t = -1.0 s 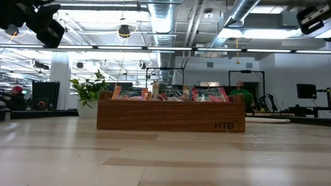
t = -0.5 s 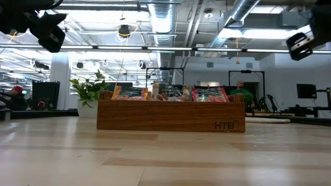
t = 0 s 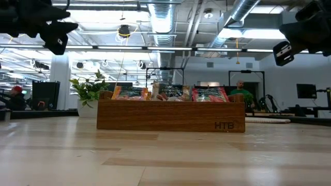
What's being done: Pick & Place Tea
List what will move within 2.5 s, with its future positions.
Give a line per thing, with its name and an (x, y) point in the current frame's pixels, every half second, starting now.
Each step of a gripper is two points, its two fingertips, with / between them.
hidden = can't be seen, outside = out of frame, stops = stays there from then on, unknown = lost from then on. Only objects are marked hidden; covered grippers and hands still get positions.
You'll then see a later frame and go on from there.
robot's left gripper: (76, 23)/(69, 13) (81, 43)/(75, 35) (82, 46)/(76, 38) stops

